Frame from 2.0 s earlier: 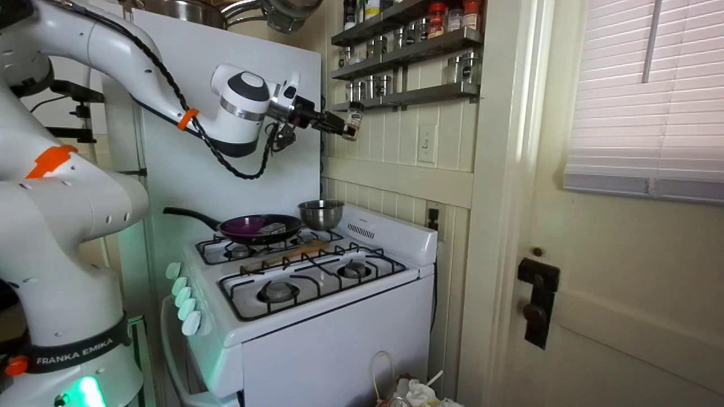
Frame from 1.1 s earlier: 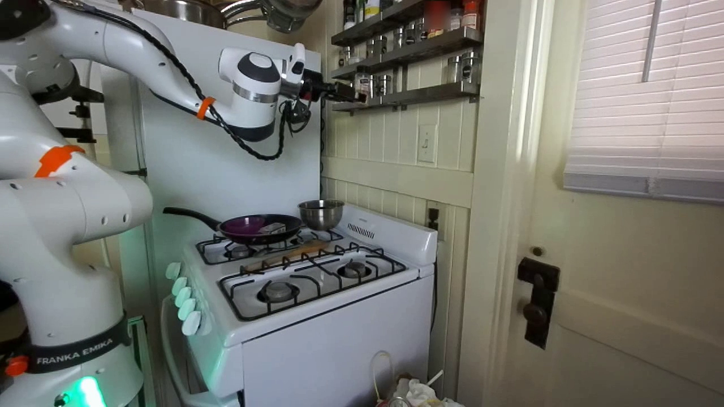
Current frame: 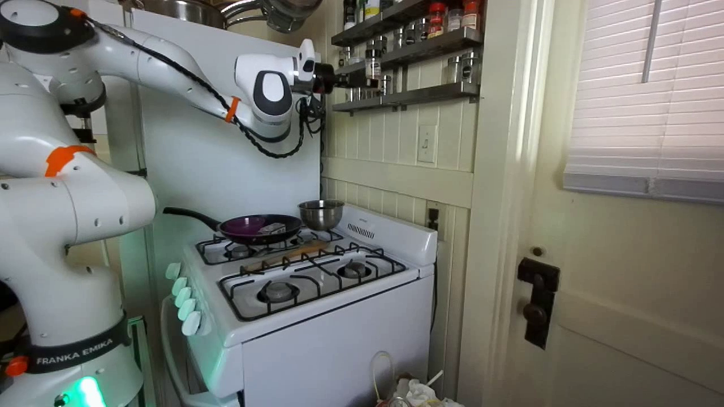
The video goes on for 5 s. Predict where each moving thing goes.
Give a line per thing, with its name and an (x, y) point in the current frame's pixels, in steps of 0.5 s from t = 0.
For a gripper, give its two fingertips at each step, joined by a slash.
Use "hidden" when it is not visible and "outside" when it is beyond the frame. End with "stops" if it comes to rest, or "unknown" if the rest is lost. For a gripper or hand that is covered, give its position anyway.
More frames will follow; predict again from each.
spice jar with black lid: (372, 69) (373, 65) (368, 66) (370, 64) (378, 63) (390, 62) stops
gripper: (376, 87)/(370, 88) (377, 80)/(370, 80) (368, 83)/(361, 78) (370, 84)/(362, 77) (374, 84)/(367, 77) (394, 81)/(387, 77) stops

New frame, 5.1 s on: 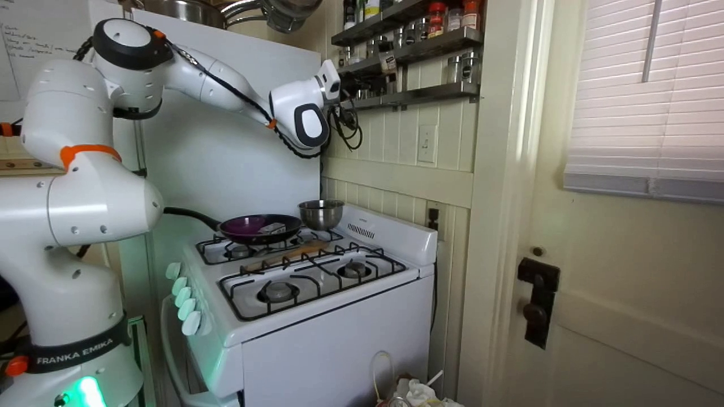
spice jar with black lid: (388, 62) (390, 66) (393, 71) (394, 72) (394, 72) (392, 73) (387, 70) (381, 68) (374, 72) stops
gripper: (394, 80)/(386, 78) (397, 84)/(389, 82) (399, 89)/(391, 87) (400, 89)/(392, 88) (400, 91)/(392, 89) (399, 91)/(392, 90) (393, 91)/(385, 90) (385, 82)/(377, 81) (373, 90)/(365, 90) stops

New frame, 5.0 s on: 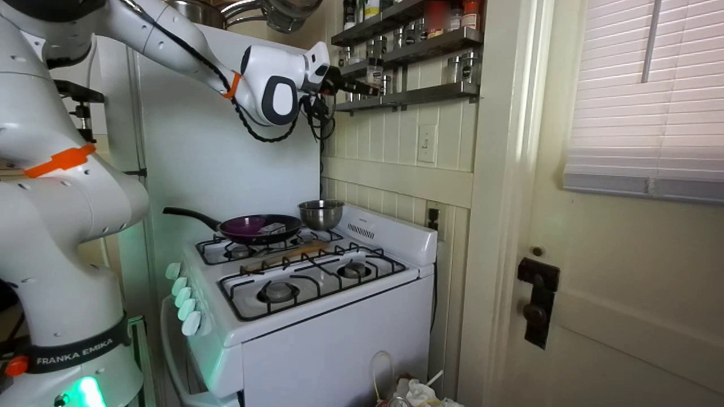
spice jar with black lid: (374, 77) (376, 76) (376, 76) (378, 75) (382, 72) (383, 65) (391, 73) (393, 75) (396, 72) (402, 73) (409, 72)
gripper: (376, 94)/(368, 92) (375, 92)/(366, 89) (377, 91)/(369, 84) (377, 88)/(370, 80) (380, 86)/(373, 77) (379, 80)/(373, 68) (388, 89)/(384, 76) (388, 91)/(384, 78) (390, 88)/(387, 74) (395, 88)/(392, 73) (407, 90)/(405, 76)

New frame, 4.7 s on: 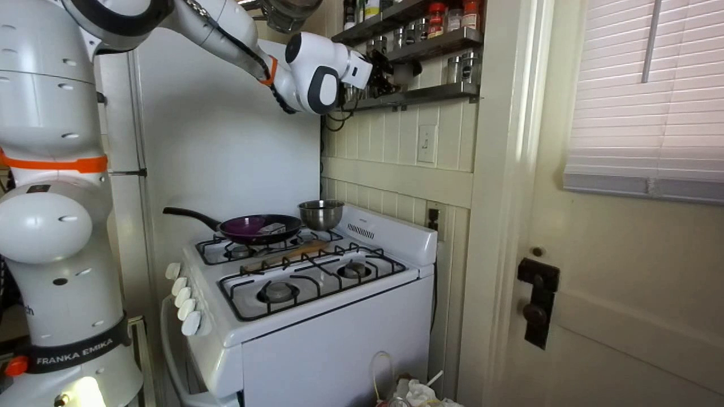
spice jar with black lid: (404, 74) (412, 72) (420, 70) (425, 69) (427, 68) (423, 70) (415, 74) (415, 75) (421, 75) stops
gripper: (397, 89)/(395, 75) (412, 89)/(409, 75) (415, 87)/(411, 75) (421, 86)/(414, 76) (424, 85)/(416, 78) (418, 86)/(409, 81) (409, 84)/(401, 81) (409, 83)/(402, 81) (416, 83)/(410, 82) stops

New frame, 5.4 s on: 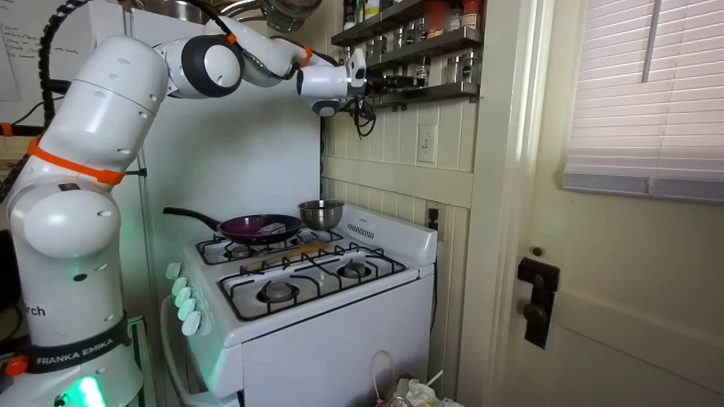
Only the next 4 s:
gripper: (423, 81)/(417, 82) (421, 81)/(412, 83) (415, 78)/(406, 79) (408, 72)/(401, 74) (413, 62)/(409, 66) (398, 53)/(399, 57) (365, 69)/(372, 71) (338, 116)/(345, 110) (316, 149)/(334, 136)

